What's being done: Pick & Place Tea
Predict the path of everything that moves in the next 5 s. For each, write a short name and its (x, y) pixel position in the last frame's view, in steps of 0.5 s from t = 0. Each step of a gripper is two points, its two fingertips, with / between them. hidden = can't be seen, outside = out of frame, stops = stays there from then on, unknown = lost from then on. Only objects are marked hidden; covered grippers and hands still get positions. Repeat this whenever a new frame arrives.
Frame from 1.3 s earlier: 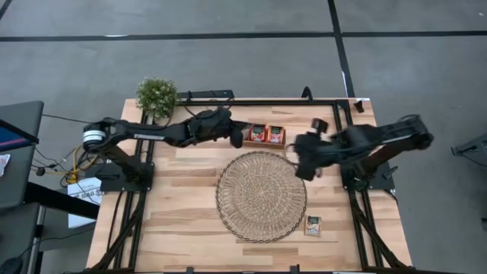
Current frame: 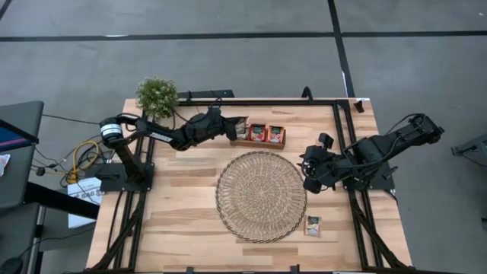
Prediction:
robot's left gripper: (240, 117)/(240, 117) (241, 120)/(241, 120) (240, 121)/(240, 121) (242, 120)/(242, 120) (242, 121)/(242, 121) (242, 121)/(242, 121) (240, 118)/(244, 122) (240, 116)/(243, 121) (219, 143)/(222, 148) (212, 154)/(216, 159) (211, 157)/(215, 161)
robot's right gripper: (297, 164)/(299, 157) (297, 164)/(299, 158) (296, 164)/(298, 158) (296, 164)/(298, 158) (296, 164)/(298, 158) (296, 164)/(298, 158) (296, 164)/(298, 158) (298, 170)/(300, 163) (319, 204)/(319, 198) (318, 223)/(318, 217) (316, 225)/(316, 219)

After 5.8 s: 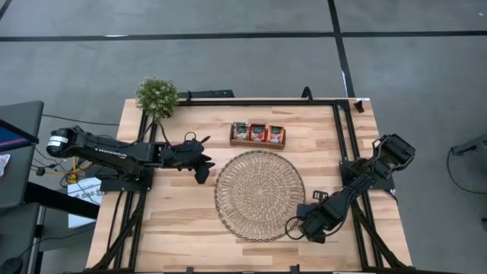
robot's left gripper: (212, 159)/(215, 164) (213, 163)/(215, 168) (226, 165)/(226, 170) (227, 163)/(226, 167) (230, 162)/(230, 163) (241, 161)/(243, 163) (246, 160)/(248, 162) (246, 160)/(246, 161) (244, 154)/(244, 154) (239, 135)/(239, 135) (243, 125)/(243, 125)
robot's right gripper: (314, 222)/(314, 217) (321, 216)/(321, 216) (309, 199)/(309, 199) (264, 174)/(264, 174) (249, 165)/(249, 165) (250, 164)/(250, 164) (250, 164)/(250, 164) (250, 164)/(250, 164) (257, 167)/(257, 163) (287, 168)/(288, 162) (303, 177)/(305, 172)

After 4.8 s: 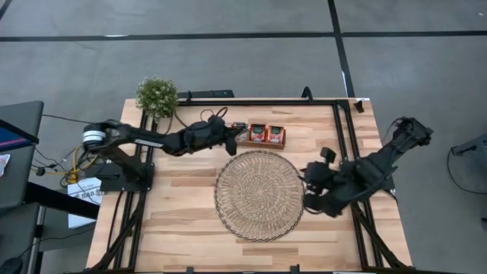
robot's left gripper: (241, 128)/(241, 128) (241, 121)/(241, 121) (242, 123)/(242, 123) (242, 124)/(242, 124) (241, 122)/(241, 122) (241, 121)/(241, 122) (238, 115)/(242, 120) (242, 122)/(245, 128) (243, 117)/(246, 123) (242, 118)/(244, 124) (239, 114)/(242, 121)
robot's right gripper: (298, 175)/(299, 170) (308, 179)/(310, 175) (306, 175)/(308, 170) stops

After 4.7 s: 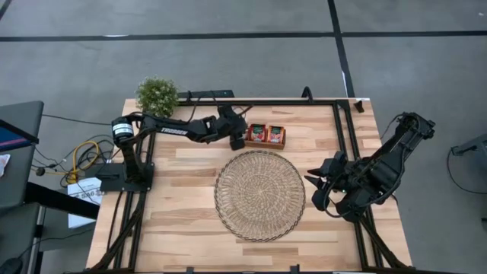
robot's left gripper: (241, 119)/(244, 126) (236, 106)/(239, 113) (218, 130)/(221, 136) (205, 137)/(207, 144) (202, 149)/(203, 155) (196, 146)/(196, 152) (195, 143)/(196, 149) (189, 145)/(189, 152) (184, 149)/(185, 155) (184, 144)/(186, 149) (183, 143)/(186, 148)
robot's right gripper: (305, 176)/(307, 172) (305, 176)/(307, 172) (317, 169)/(319, 165) (327, 152)/(328, 148) (313, 165)/(314, 160) (308, 151)/(309, 147) (315, 149)/(315, 146) (324, 147)/(323, 143) (320, 150)/(320, 147) (312, 158)/(312, 154) (310, 165)/(309, 161)

